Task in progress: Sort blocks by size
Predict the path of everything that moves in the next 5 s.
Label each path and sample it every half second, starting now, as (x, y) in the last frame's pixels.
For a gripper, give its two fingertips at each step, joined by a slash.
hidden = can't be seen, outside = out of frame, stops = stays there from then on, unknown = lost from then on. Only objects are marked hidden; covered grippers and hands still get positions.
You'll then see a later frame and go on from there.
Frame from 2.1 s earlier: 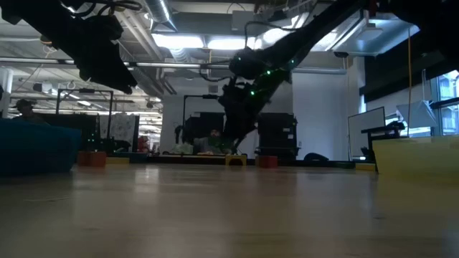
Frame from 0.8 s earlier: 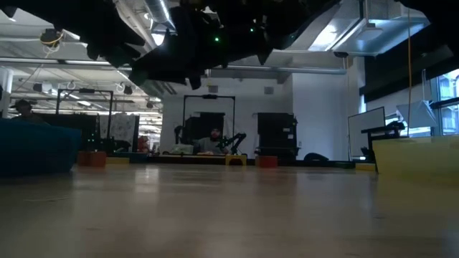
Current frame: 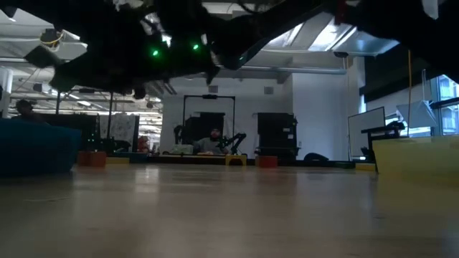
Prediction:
green block: (49, 67) (34, 101) (26, 119) stops
red rectangular block: (92, 159) (92, 159) (92, 159) (92, 159) (92, 159) (92, 159) (92, 159) (92, 159) (93, 159) (97, 147) (102, 133)
robot's left gripper: (140, 55)/(144, 45) (140, 56)/(144, 46) (140, 56)/(144, 46) (140, 55)/(144, 46) (130, 72)/(133, 66) (113, 101)/(121, 100) (95, 131)/(107, 133) (89, 147)/(101, 154) (91, 153)/(104, 160) (99, 160)/(108, 165) (109, 161)/(110, 162)
robot's right gripper: (59, 70)/(70, 78) (42, 107)/(56, 112) (46, 114)/(62, 119) (58, 115)/(75, 119) (122, 95)/(129, 101) (204, 108)/(213, 106) (214, 98)/(225, 96) (215, 110)/(223, 108) (212, 108)/(220, 111) (213, 112)/(220, 113) (214, 112)/(220, 114)

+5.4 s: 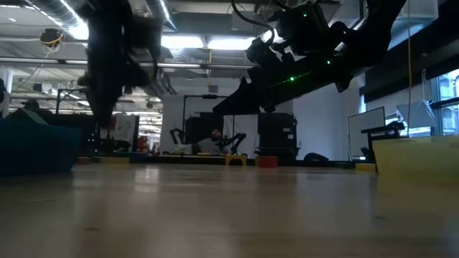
red rectangular block: (106, 121) (54, 97) (20, 98) hidden hidden hidden hidden hidden hidden hidden hidden
robot's left gripper: (102, 127)/(103, 128) (37, 96)/(35, 93) outside outside outside (71, 72)/(67, 58) (171, 62)/(171, 57) (158, 94)/(156, 90) (119, 139)/(116, 138) (132, 131)/(131, 131) (134, 131)/(133, 130)
robot's right gripper: (214, 113)/(221, 114) (214, 113)/(221, 115) (214, 113)/(221, 115) (214, 113)/(221, 115) (214, 114)/(221, 116) (215, 115)/(222, 117) (215, 116)/(222, 117) (222, 124)/(232, 125) (257, 116)/(271, 115) (271, 137)/(285, 140) (266, 156)/(281, 159)

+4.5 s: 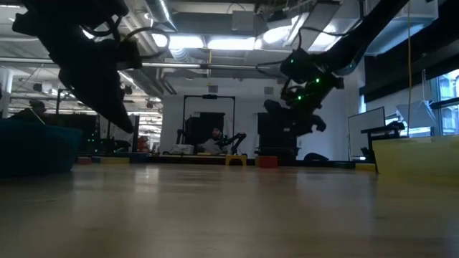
red arch block: (268, 162) (268, 162) (270, 162) (272, 162) (275, 162) (278, 162) (287, 163) (288, 163) (286, 162) (274, 150) (255, 135)
robot's right gripper: (271, 137)/(285, 140) (266, 156)/(281, 159) (270, 156)/(284, 158) (270, 145)/(284, 149) (271, 158)/(286, 160) (276, 162)/(290, 163) (283, 166)/(295, 167) (286, 164)/(290, 164) (284, 162)/(287, 162) (270, 148)/(271, 148) (249, 136)/(251, 136)

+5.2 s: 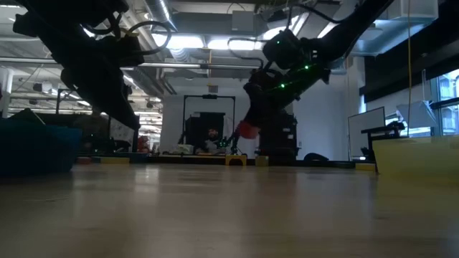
red arch block: (247, 130) (224, 106) (215, 153) (215, 163) (216, 163) (216, 163) (216, 163) (214, 163) (203, 150) (167, 107) (131, 82)
robot's left gripper: (139, 127)/(137, 127) (140, 126)/(139, 126) (144, 118)/(142, 117) (143, 100)/(141, 96) (142, 99)/(139, 95) (143, 98)/(140, 94) (142, 99)/(140, 95) (143, 99)/(140, 95) (143, 97)/(140, 93) (139, 54)/(135, 45) (141, 25)/(137, 15)
robot's right gripper: (240, 129)/(242, 130) (219, 103)/(220, 104) (210, 88)/(211, 89) (211, 93)/(212, 94) (222, 135)/(232, 143) (211, 153)/(230, 153) (209, 167)/(226, 165) (217, 168)/(224, 166) (209, 160)/(215, 159) (169, 111)/(175, 115) (139, 73)/(145, 79)

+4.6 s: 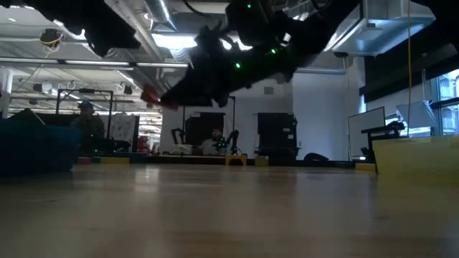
red arch block: (159, 98) (123, 78) (74, 67) (27, 63) (7, 79) hidden hidden hidden hidden hidden hidden
robot's left gripper: (139, 46)/(135, 36) (142, 21)/(138, 12) (143, 16)/(140, 6) (143, 16)/(140, 6) (143, 16)/(140, 6) (143, 16)/(140, 6) (138, 3)/outside (133, 5)/outside (135, 9)/outside (142, 25)/(140, 18) (145, 30)/(143, 23)
robot's right gripper: (164, 101)/(170, 105) (130, 73)/(136, 79) (84, 65)/(93, 72) (26, 64)/(42, 72) (13, 81)/(34, 87) (6, 81)/(38, 90) (46, 79)/(70, 83) (117, 99)/(131, 101) (211, 111)/(221, 110) (246, 129)/(260, 130) (256, 143)/(270, 143)

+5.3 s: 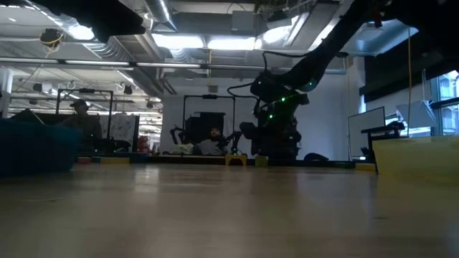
yellow block: (262, 161) (266, 161) (266, 161) (266, 161) (260, 156) (246, 142) (232, 129) (213, 114) (188, 98) (168, 87) (129, 80)
robot's left gripper: (145, 30)/(143, 23) (145, 30)/(143, 23) (145, 30)/(143, 23) (145, 30)/(143, 23) (145, 30)/(143, 23) (145, 30)/(143, 23) (141, 38)/(140, 30) (137, 47)/(135, 40) (138, 46)/(136, 38) (142, 36)/(140, 28) (148, 16)/(146, 7)
robot's right gripper: (253, 154)/(268, 155) (255, 159)/(270, 160) (262, 164)/(273, 162) (265, 164)/(271, 163) (265, 164)/(271, 163) (261, 161)/(266, 160) (243, 135)/(249, 135) (210, 113)/(215, 116) (186, 88)/(191, 92) (167, 77)/(172, 83) (120, 70)/(127, 75)

